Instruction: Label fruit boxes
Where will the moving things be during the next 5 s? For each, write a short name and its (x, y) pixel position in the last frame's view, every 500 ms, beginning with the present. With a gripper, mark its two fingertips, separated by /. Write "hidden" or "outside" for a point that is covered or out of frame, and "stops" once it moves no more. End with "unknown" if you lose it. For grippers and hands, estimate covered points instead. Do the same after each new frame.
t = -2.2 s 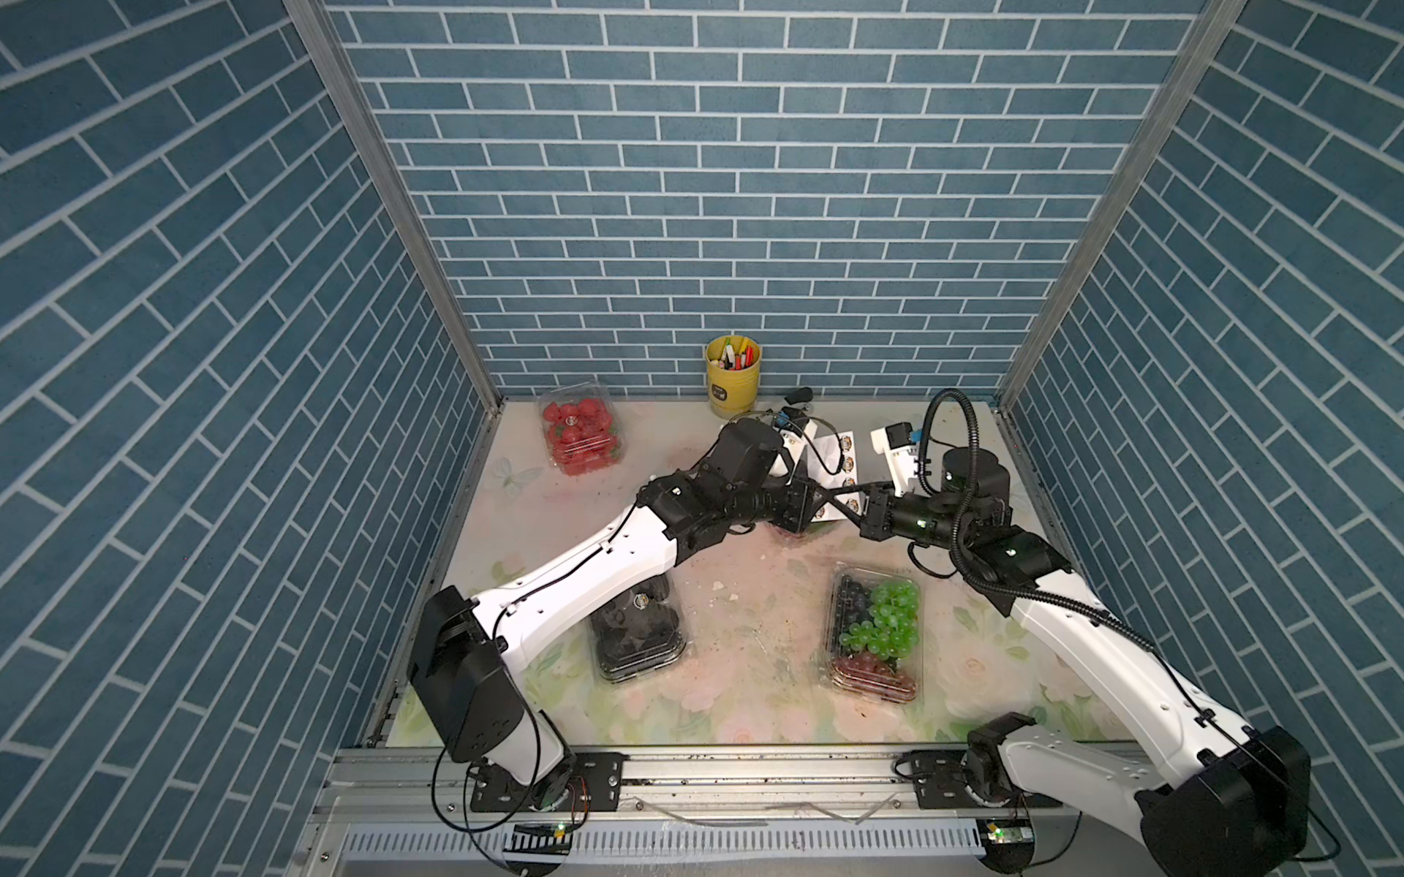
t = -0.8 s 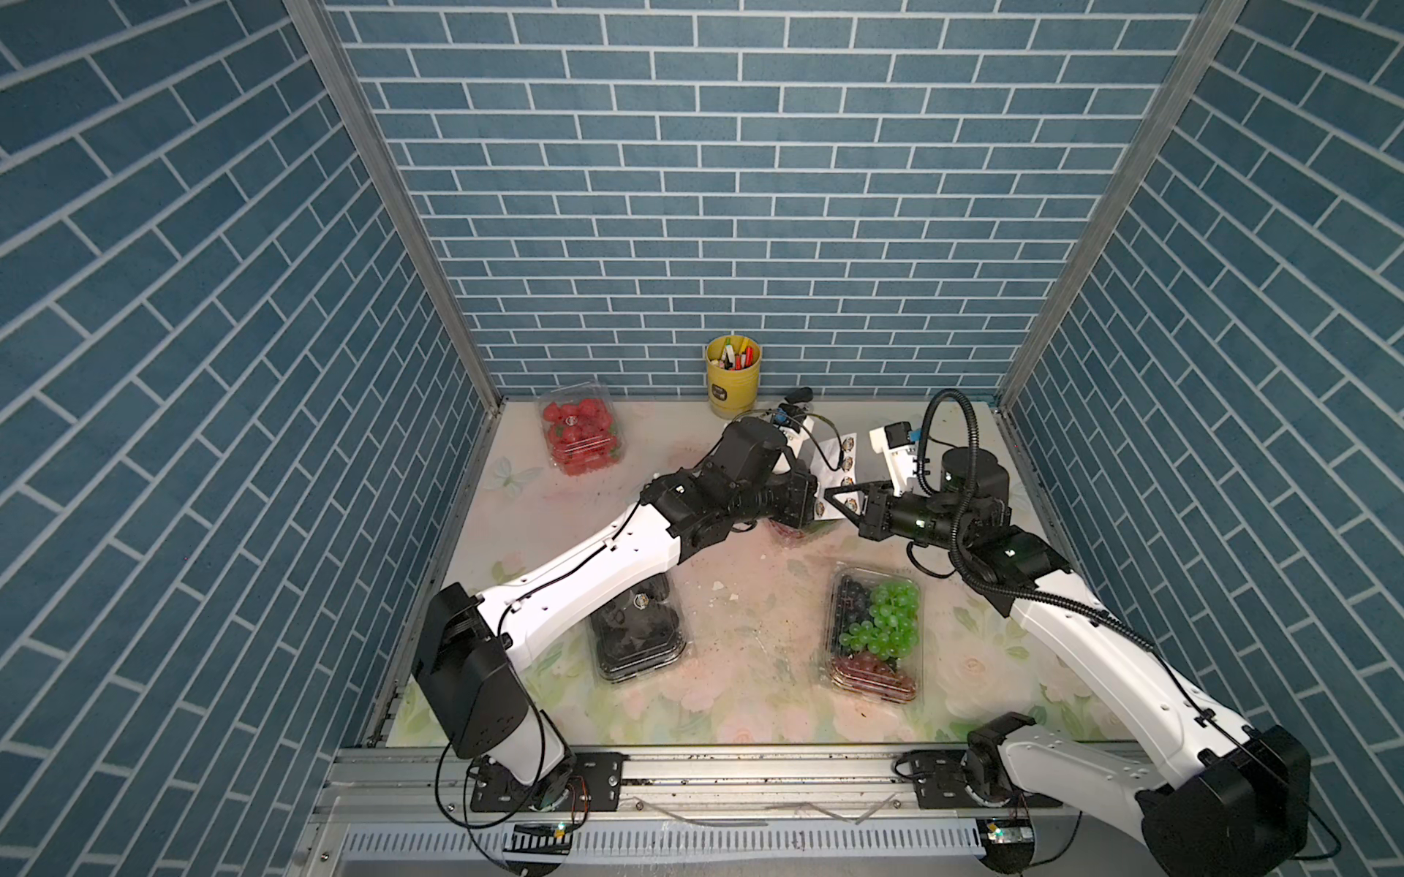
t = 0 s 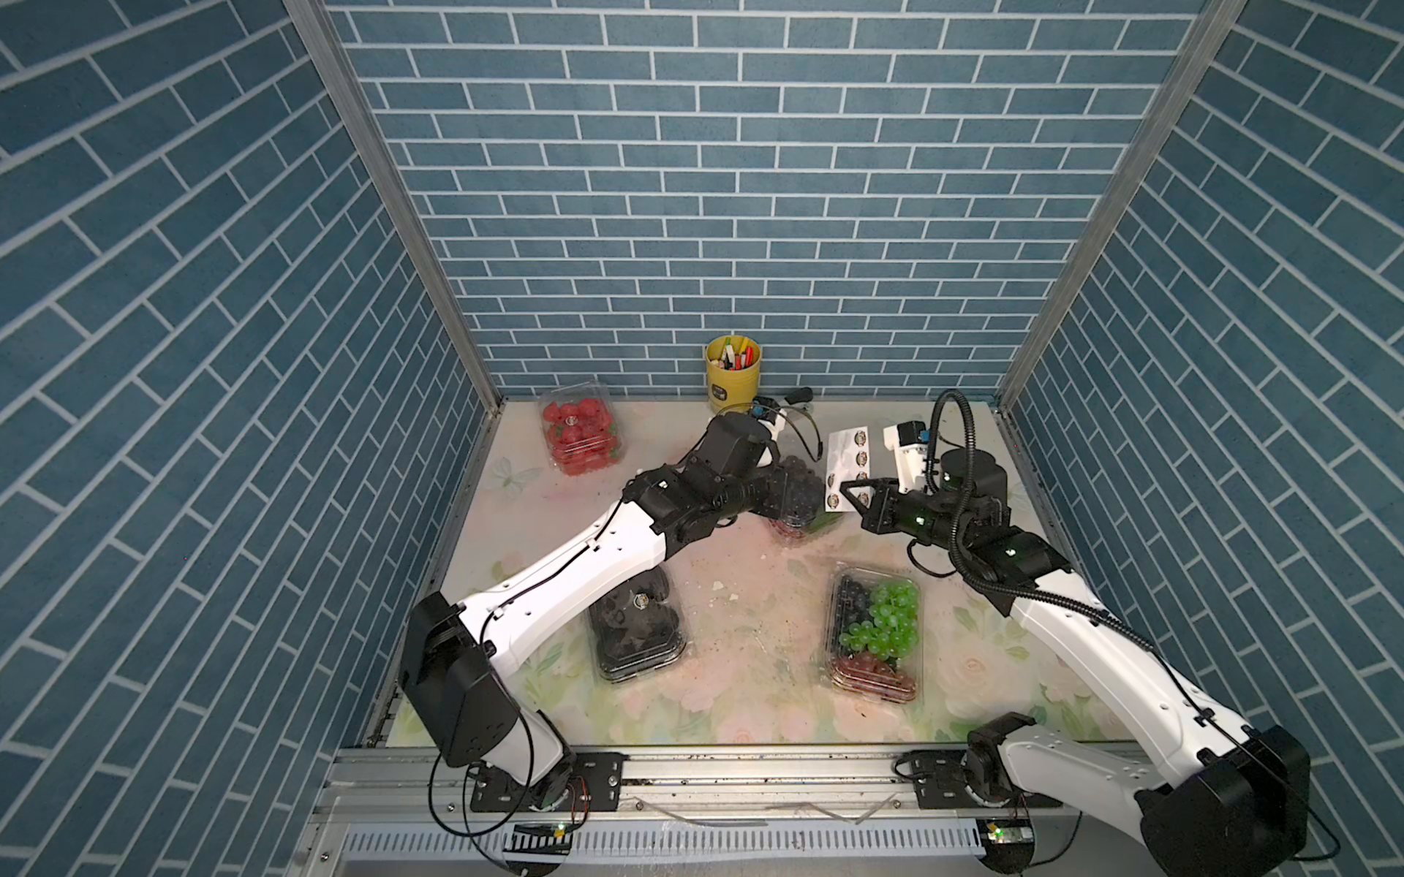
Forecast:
left gripper: (823, 491)/(818, 504) (820, 489)/(816, 506) (831, 489)/(827, 502) (829, 486)/(826, 495) (826, 483)/(824, 490) (823, 481)/(821, 487) (821, 478)/(819, 485) (817, 483)/(815, 490) (806, 480)/(803, 485) (797, 474)/(792, 477) (796, 475)/(792, 477)

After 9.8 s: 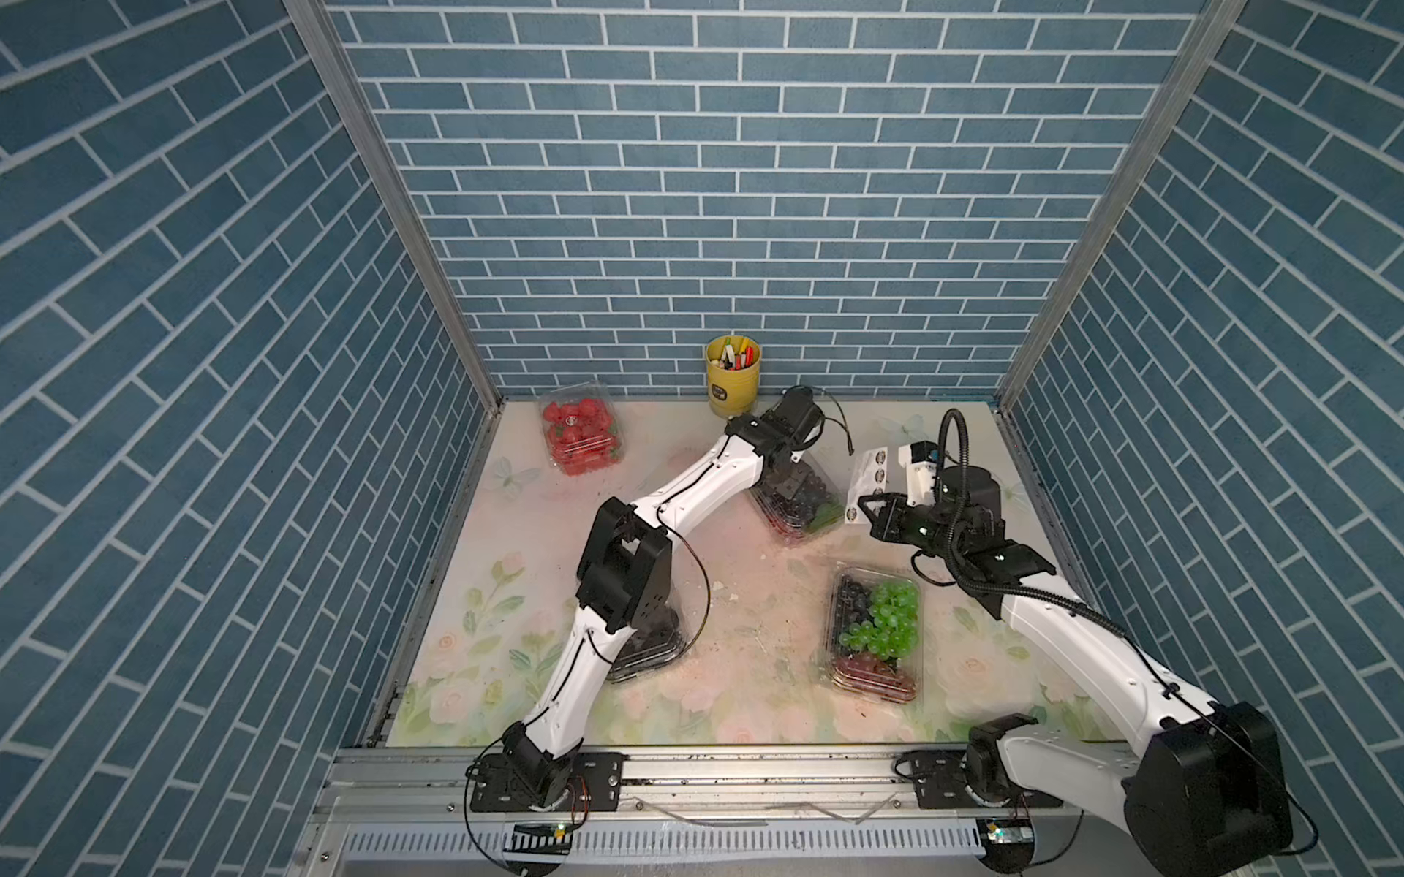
white sticker sheet: (867, 485) (867, 485) (867, 485) (867, 485) (867, 485) (866, 484) (860, 483) (851, 488) (837, 474) (819, 454) (823, 480)
left gripper: (788, 480)/(783, 482) (790, 489)/(785, 491) (790, 489)/(785, 491) (796, 496)/(790, 498) (787, 484)/(783, 492) (794, 456)/(804, 486) (759, 457)/(790, 486) (756, 451)/(780, 490) (753, 448)/(773, 494) stops
right gripper: (858, 498)/(858, 502) (858, 498)/(858, 502) (858, 498)/(858, 502) (858, 498)/(858, 502) (858, 498)/(858, 502) (857, 497)/(857, 502) (851, 496)/(851, 503) (842, 500)/(842, 505) (829, 485)/(829, 489) (812, 463)/(812, 468) (816, 489)/(816, 493)

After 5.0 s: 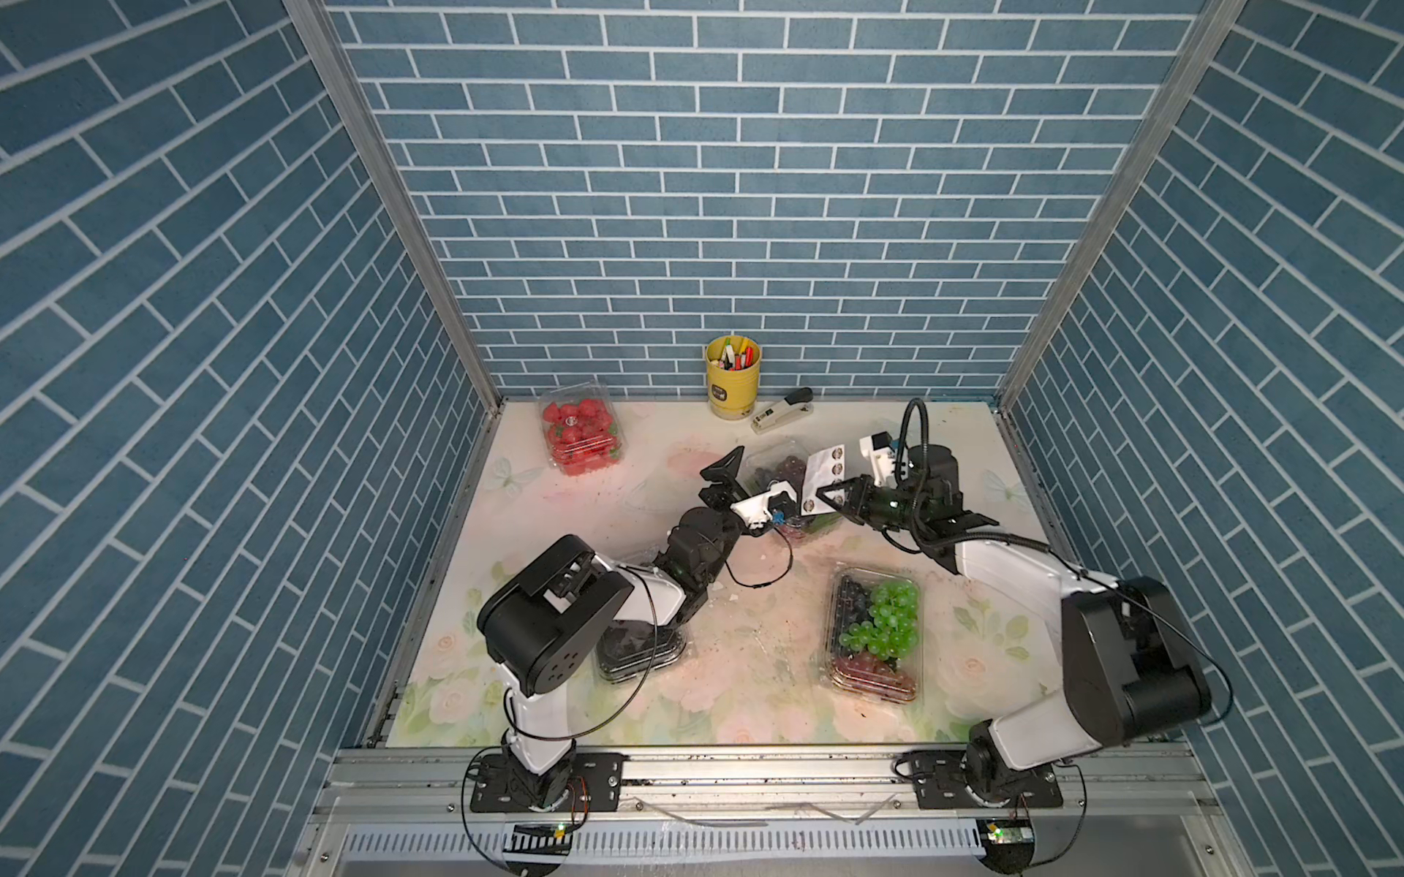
white sticker sheet: (823, 480) (852, 563) (862, 611) (859, 622) stops
left gripper: (744, 445)/(766, 496) (749, 449)/(771, 499) (752, 449)/(772, 500) (752, 449)/(774, 500) (768, 462)/(787, 503) (776, 464)/(794, 503) stops
right gripper: (816, 489)/(816, 493) (845, 572)/(845, 578) (862, 617)/(862, 623) (882, 603)/(884, 612) (860, 527)/(862, 534) (833, 492)/(835, 499) (813, 480)/(815, 486) (805, 486)/(807, 492) stops

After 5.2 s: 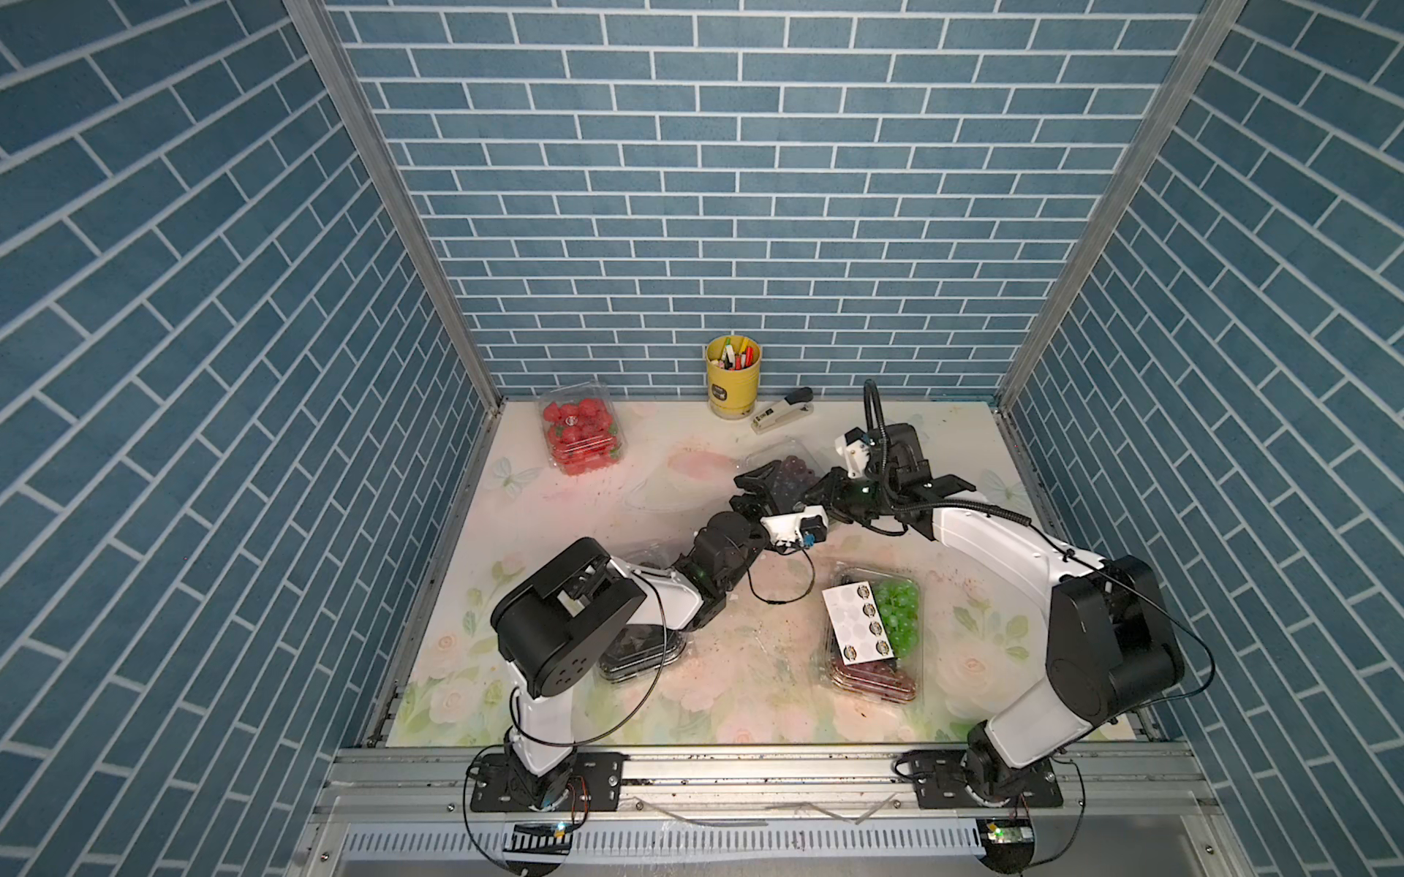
left gripper: (779, 463)/(798, 502) (779, 463)/(798, 502) (778, 463)/(797, 502) (771, 462)/(794, 502) (743, 458)/(783, 501) (715, 454)/(772, 500) stops

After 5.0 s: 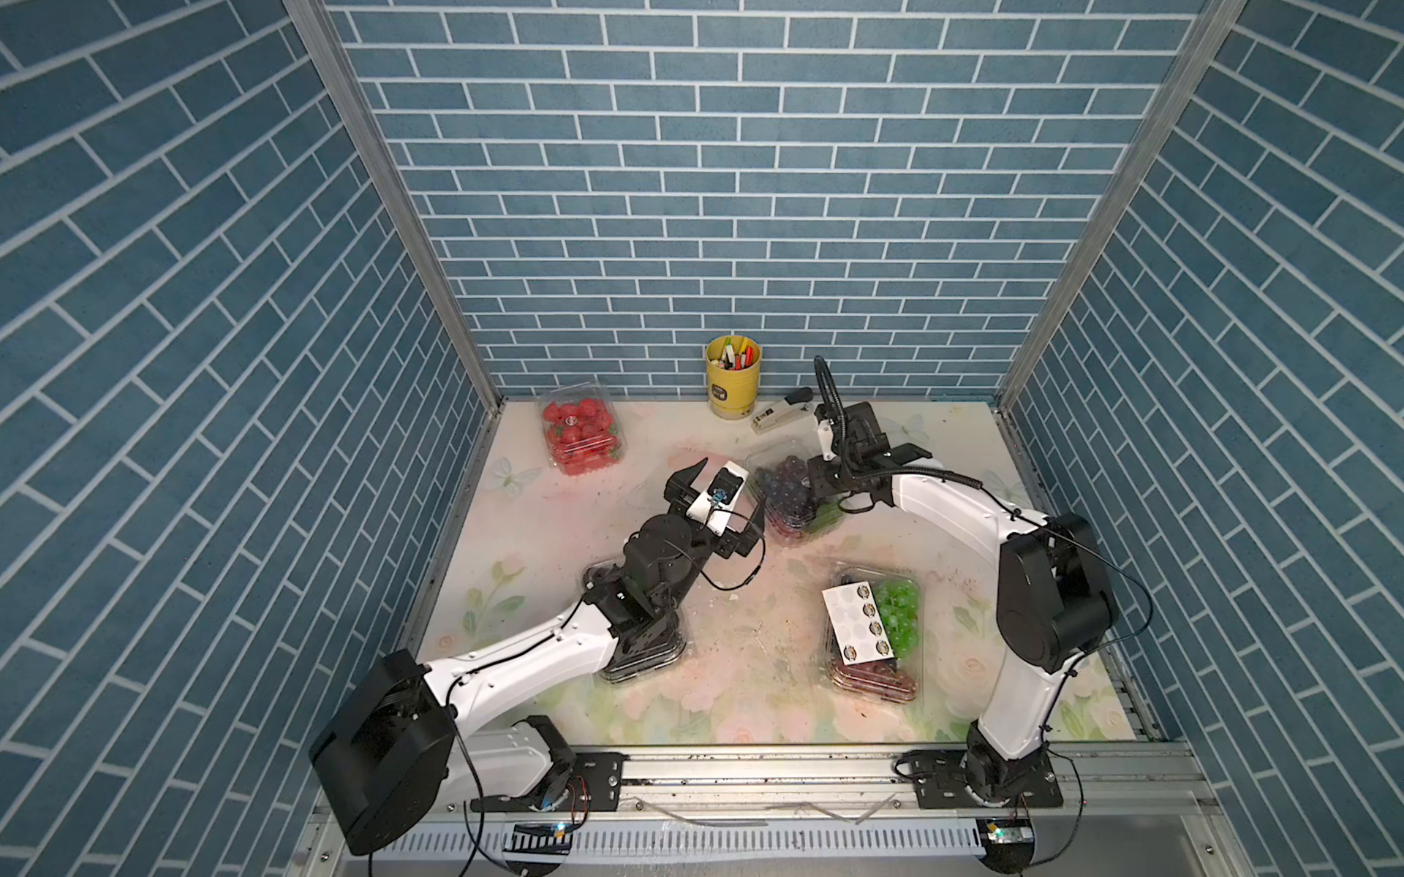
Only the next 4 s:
left gripper: (706, 456)/(763, 502) (706, 456)/(763, 502) (706, 456)/(763, 502) (706, 456)/(763, 502) (706, 456)/(763, 502) (706, 458)/(763, 502) (718, 468)/(770, 514) (752, 521)/(784, 530) (803, 570)/(816, 579)
right gripper: (810, 480)/(812, 487) (804, 480)/(807, 487) (800, 480)/(802, 487) (800, 479)/(802, 486) (805, 476)/(808, 483) (807, 480)/(809, 486) (832, 483)/(834, 490) (852, 522)/(855, 531) (856, 568)/(860, 577)

